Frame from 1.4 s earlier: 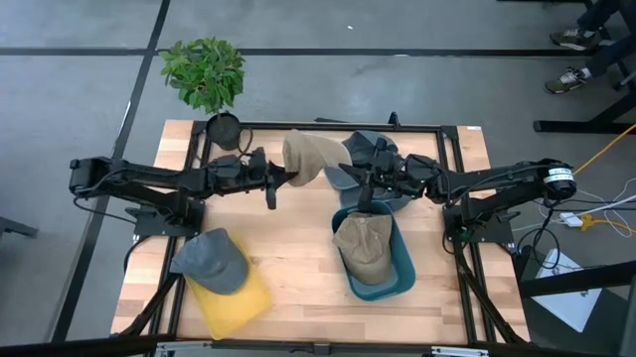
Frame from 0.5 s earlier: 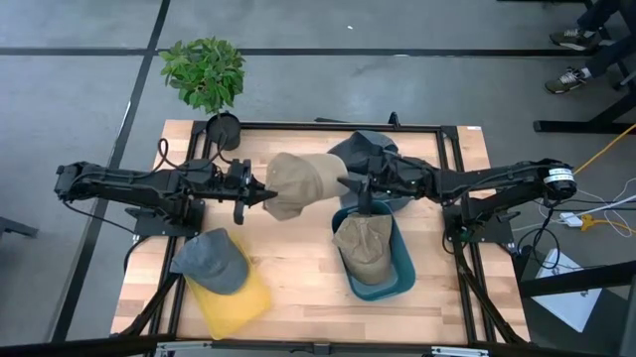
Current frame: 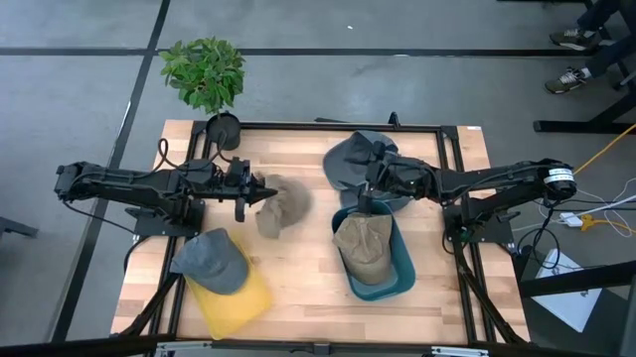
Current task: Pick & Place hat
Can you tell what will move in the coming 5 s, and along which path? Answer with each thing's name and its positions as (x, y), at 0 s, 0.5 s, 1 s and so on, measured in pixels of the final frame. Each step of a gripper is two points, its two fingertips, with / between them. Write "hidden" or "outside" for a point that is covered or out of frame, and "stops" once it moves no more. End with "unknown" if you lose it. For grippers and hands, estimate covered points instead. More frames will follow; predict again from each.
tan cap: (282, 205) (289, 206) (295, 208) (300, 210) (301, 214) (300, 212) (296, 213) (333, 222) (359, 234) (375, 244) (376, 249)
robot's left gripper: (278, 191)/(278, 192) (280, 180)/(281, 181) (291, 190)/(291, 191) (295, 196)/(295, 197) (295, 195)/(294, 197) (290, 194)/(288, 202) (277, 203)/(272, 215) (279, 207)/(274, 218) stops
robot's right gripper: (338, 181)/(343, 161) (331, 190)/(335, 168) (304, 208)/(304, 186) (300, 210)/(300, 188) (301, 205)/(301, 201) (300, 202)/(300, 202) (302, 195)/(302, 195) (339, 204)/(339, 204) (378, 224)/(378, 224) (382, 227)/(382, 227) (377, 238)/(377, 238)

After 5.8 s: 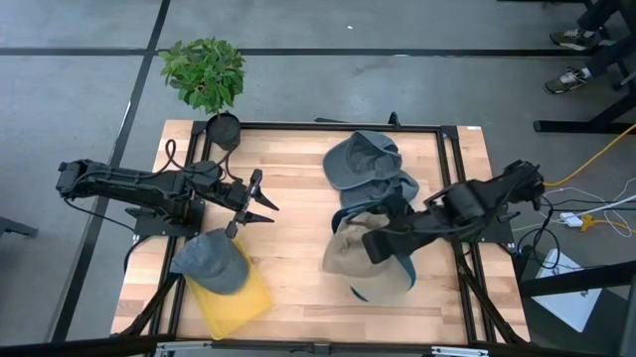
tan cap: (366, 260) (396, 273) (389, 265) (381, 256) (372, 255) (368, 255) (368, 256) (372, 258) stops
robot's left gripper: (279, 211)/(274, 221) (279, 211)/(274, 221) (279, 211)/(274, 221) (279, 211)/(274, 221) (279, 211)/(274, 221) (279, 211)/(274, 221) (279, 211)/(274, 221) (279, 210)/(275, 220) (281, 204)/(278, 214) (281, 202)/(278, 212) (281, 195)/(280, 205)
robot's right gripper: (374, 244)/(375, 244) (400, 254)/(400, 254) (396, 258)/(397, 257) (373, 238)/(374, 238) (361, 247)/(362, 246) (366, 249)/(367, 248) (361, 252)/(372, 243) (361, 196)/(370, 180) (369, 155)/(379, 142) (360, 153)/(370, 140) (375, 151)/(385, 139)

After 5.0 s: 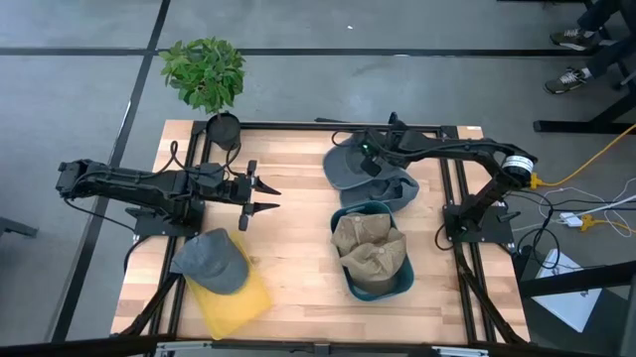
blue-grey cap: (362, 160) (362, 160) (355, 156) (344, 150) (334, 172) (324, 194) (328, 203) (332, 211) (320, 207) (296, 194) (277, 185)
robot's left gripper: (281, 195)/(280, 205) (281, 195)/(280, 205) (281, 195)/(280, 205) (277, 186)/(277, 196) (277, 185)/(277, 196) (286, 182)/(287, 195) (302, 184)/(302, 203) (313, 197)/(313, 212) (312, 213)/(312, 215) (290, 196)/(290, 198) (272, 169)/(272, 171)
robot's right gripper: (376, 151)/(386, 139) (382, 142)/(391, 135) (371, 127)/(371, 126) (349, 124)/(349, 123) (333, 156)/(333, 155) (338, 183)/(338, 182) (340, 193)/(340, 192) (340, 194)/(340, 193) (339, 195)/(337, 192) (333, 180)/(332, 172) (329, 172)/(332, 158)

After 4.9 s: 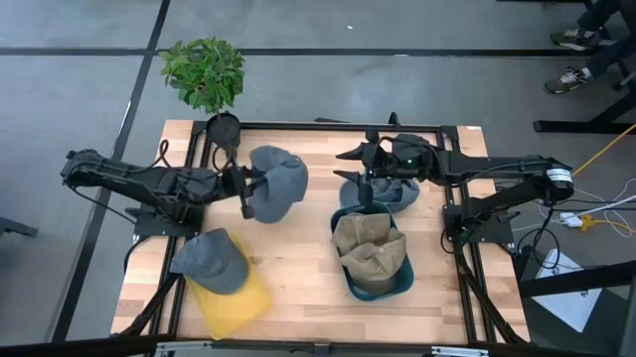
blue-grey cap: (277, 183) (278, 190) (278, 197) (278, 199) (279, 192) (280, 189) (282, 191) (284, 193) (256, 227) (232, 271) (212, 279)
robot's left gripper: (273, 175)/(273, 176) (279, 154)/(280, 155) (291, 174)/(292, 176) (280, 181)/(280, 183) (278, 167)/(278, 169) (294, 170)/(294, 172) (297, 174)/(297, 176) (280, 176)/(280, 178) (248, 225)/(247, 226) (219, 264)/(217, 265) (218, 274)/(218, 275)
robot's right gripper: (334, 172)/(336, 158) (304, 198)/(303, 185) (302, 160)/(306, 152) (309, 155)/(312, 148) (303, 183)/(303, 169) (300, 187)/(301, 160) (300, 187)/(301, 166) (304, 202)/(300, 188) (311, 218)/(303, 201) stops

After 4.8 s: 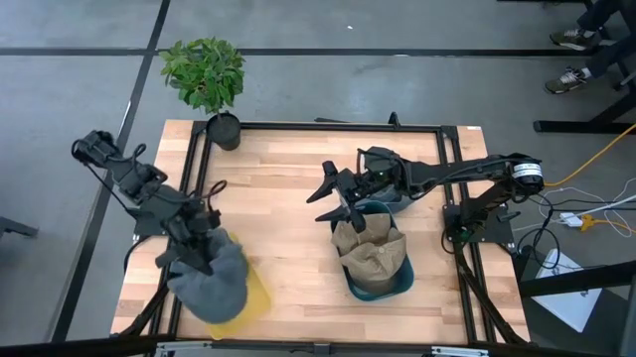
blue-grey cap: (211, 281) (213, 278) (216, 275) (219, 272) (216, 273) (214, 273) (213, 270) stops
robot's left gripper: (213, 273)/(212, 274) (211, 285)/(210, 286) (214, 279)/(214, 280) (216, 276)/(216, 277) (206, 272)/(207, 273) (195, 256)/(197, 259) (194, 250)/(198, 258) (186, 247)/(188, 257) (211, 213)/(211, 221) (231, 195)/(231, 207) (250, 192)/(252, 201)
robot's right gripper: (315, 220)/(307, 203) (315, 220)/(307, 203) (315, 220)/(307, 203) (315, 221)/(307, 203) (315, 221)/(307, 204) (316, 222)/(308, 204) (315, 220)/(307, 202) (313, 216)/(307, 198) (324, 202)/(321, 184) (353, 178)/(361, 165) (379, 174)/(391, 165)

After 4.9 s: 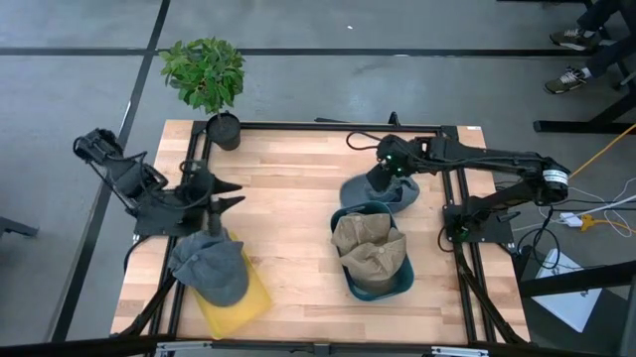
blue-grey cap: (381, 191) (381, 191) (379, 191) (378, 190) (377, 188) (372, 187) (361, 184) (351, 182) (342, 182) (333, 182) (327, 183)
robot's left gripper: (243, 188)/(245, 197) (281, 198)/(281, 206) (304, 205)/(304, 213) (307, 201)/(307, 207) (308, 188)/(309, 194) (303, 185)/(303, 191) (302, 189)/(302, 195) (302, 190)/(302, 196) (303, 187)/(303, 195) (308, 175)/(309, 195) (305, 172)/(307, 190)
robot's right gripper: (374, 171)/(386, 162) (393, 183)/(404, 174) (400, 189)/(408, 176) (413, 201)/(421, 189) (412, 204)/(418, 191) (401, 201)/(408, 188) (398, 200)/(399, 200) (367, 177)/(367, 177) (351, 158)/(351, 158) (336, 166)/(336, 166) (334, 185)/(334, 184)

